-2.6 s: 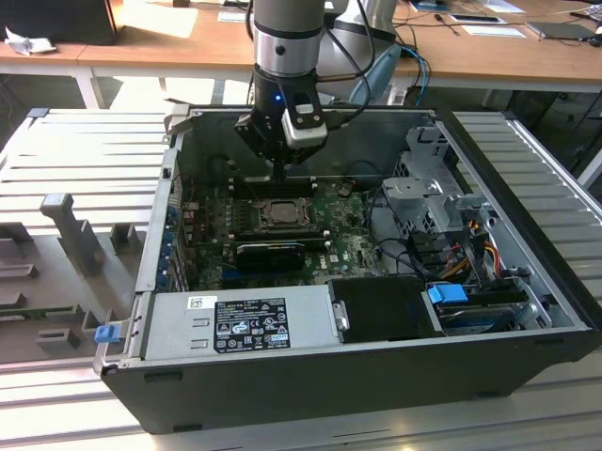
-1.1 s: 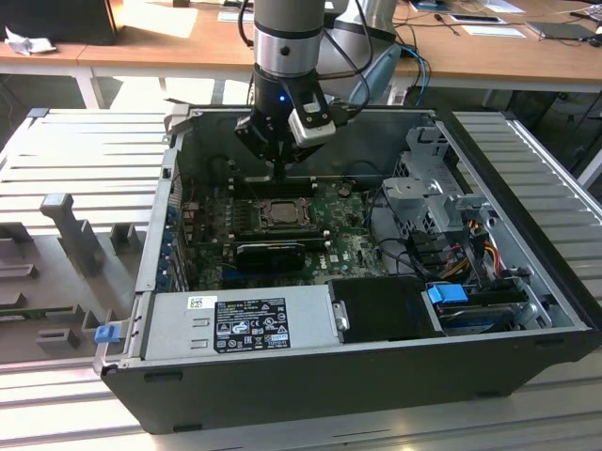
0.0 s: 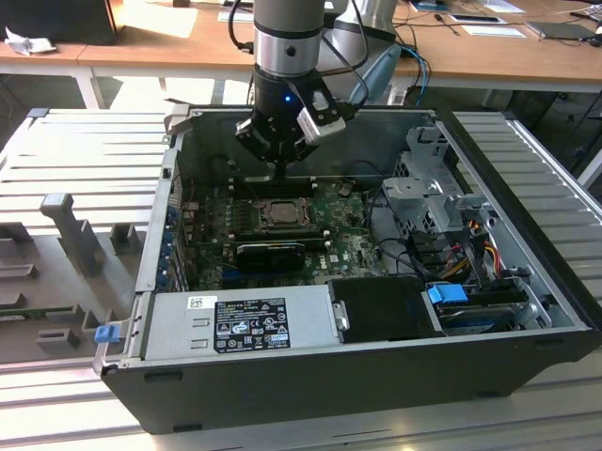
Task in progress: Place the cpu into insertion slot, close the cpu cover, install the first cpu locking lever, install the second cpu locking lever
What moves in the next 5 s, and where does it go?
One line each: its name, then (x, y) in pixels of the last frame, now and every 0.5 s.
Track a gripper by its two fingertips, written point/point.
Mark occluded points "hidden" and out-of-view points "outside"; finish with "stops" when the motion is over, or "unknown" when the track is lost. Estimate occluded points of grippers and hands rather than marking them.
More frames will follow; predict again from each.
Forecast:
gripper: (280, 181)/(279, 181) (268, 181)/(268, 181) (255, 183)/(255, 183) (246, 187)/(245, 188) (236, 189)/(235, 189) (234, 188)/(233, 188) (234, 186)/(234, 186) (234, 182)/(234, 182) (236, 180)/(235, 180) (246, 178)/(246, 178) (252, 178)/(252, 178)

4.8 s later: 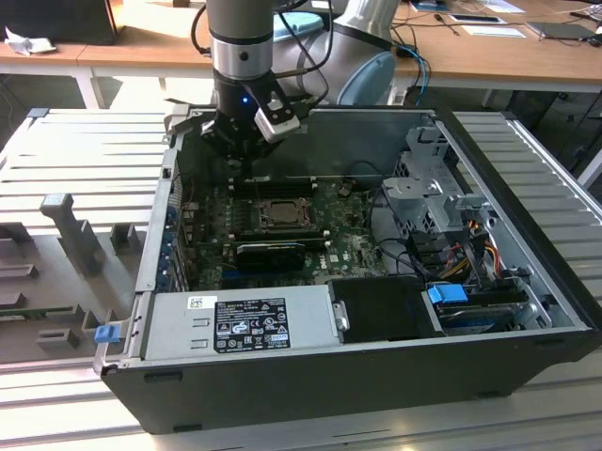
metal cpu locking lever: (256, 185) (268, 188) (278, 191) stops
gripper: (249, 178)/(248, 178) (257, 178)/(257, 178) (261, 178)/(261, 178) (268, 178)/(267, 178) (270, 178)/(270, 178) (270, 179)/(270, 179) (273, 184)/(273, 184) (278, 187)/(278, 187) (281, 188)/(281, 188) (285, 190)/(284, 190) (289, 192)/(288, 192)

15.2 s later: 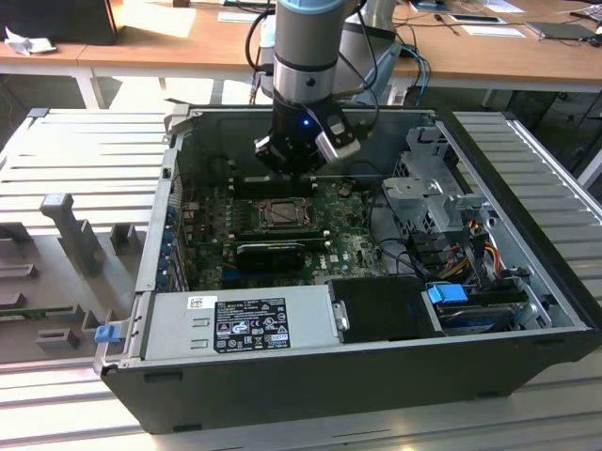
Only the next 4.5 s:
gripper: (294, 190)/(293, 190) (294, 194)/(294, 194) (295, 202)/(295, 202) (296, 203)/(295, 204) (295, 211)/(295, 212) (292, 218)/(291, 218) (277, 218)/(277, 218) (269, 227)/(269, 227) (268, 227)/(268, 227) (264, 227)/(263, 227)

